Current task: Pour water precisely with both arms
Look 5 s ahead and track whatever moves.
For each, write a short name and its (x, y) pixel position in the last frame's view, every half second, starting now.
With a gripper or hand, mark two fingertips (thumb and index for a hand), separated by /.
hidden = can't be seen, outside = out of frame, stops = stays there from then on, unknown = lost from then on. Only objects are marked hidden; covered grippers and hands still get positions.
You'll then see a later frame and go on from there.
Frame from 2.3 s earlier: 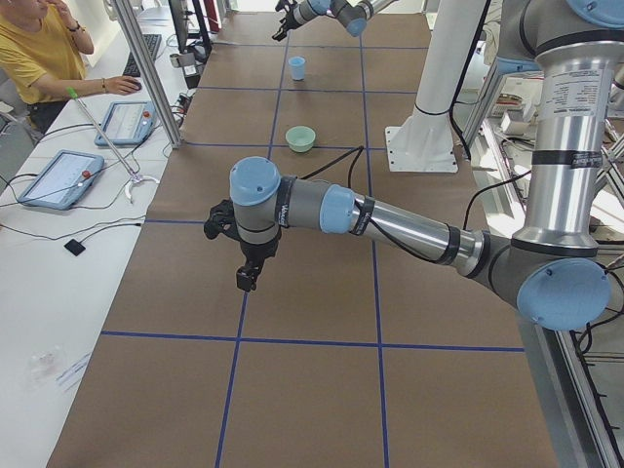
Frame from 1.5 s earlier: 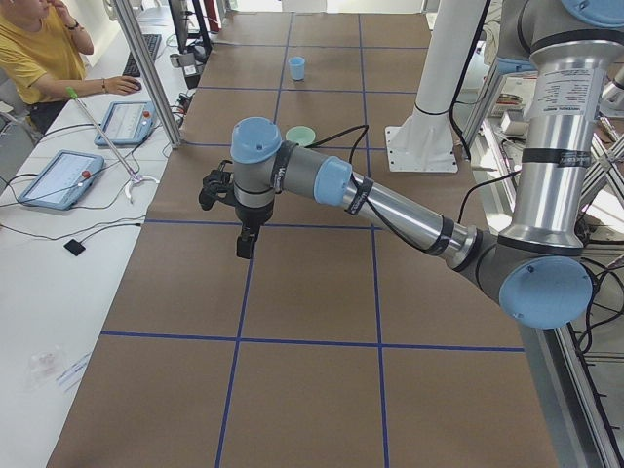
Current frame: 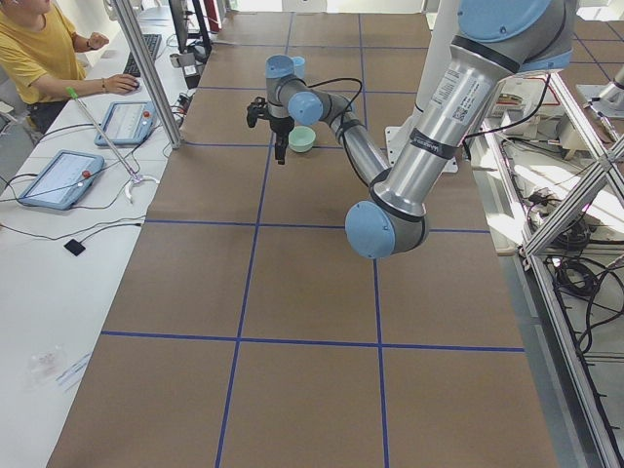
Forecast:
pale green bowl: (300, 138) (300, 138) (300, 138) (300, 138) (300, 138) (301, 138) (301, 138) (295, 155) (289, 173) (282, 198) (276, 241)
hand on the left: (102, 40)/(107, 41) (110, 44)/(115, 45) stops
robot's left gripper: (282, 164)/(286, 146) (294, 156)/(296, 139) (299, 151)/(301, 136) (298, 152)/(299, 138) (300, 151)/(300, 145) (301, 148)/(301, 147) (301, 146)/(301, 145) (297, 140)/(297, 140) (289, 164)/(289, 164) (275, 210)/(275, 210) (267, 253)/(267, 253)

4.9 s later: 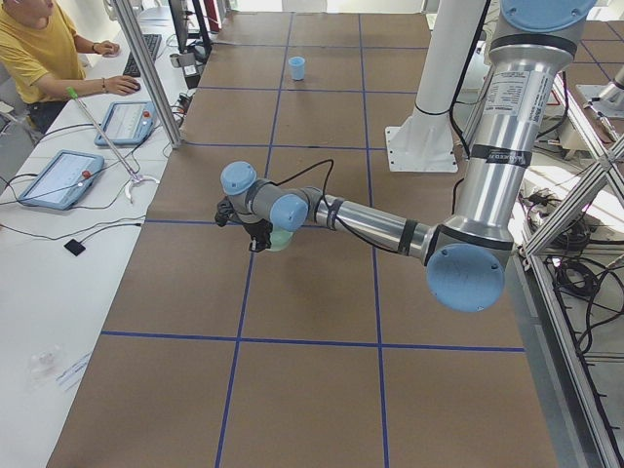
pale green bowl: (276, 236) (273, 268) (273, 276) (274, 282) (274, 287) (273, 291) stops
robot's left gripper: (268, 247)/(268, 247) (263, 280)/(263, 279) (267, 291)/(267, 291) (267, 296)/(267, 295) (264, 300)/(264, 299) (260, 306)/(264, 297) (255, 305)/(263, 287) (233, 316)/(245, 285) (234, 333)/(245, 298) (240, 348)/(252, 312) (248, 358)/(260, 322)

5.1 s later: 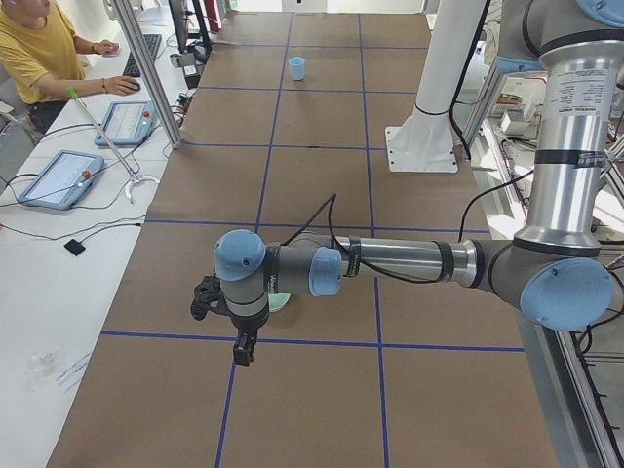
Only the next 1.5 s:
hand on the right: (132, 79)/(140, 84) (115, 68)/(124, 70) (98, 59)/(106, 59) (71, 76)/(74, 83)
robot's left gripper: (249, 358)/(260, 322) (246, 356)/(258, 320) (244, 352)/(257, 316) (242, 347)/(256, 312)

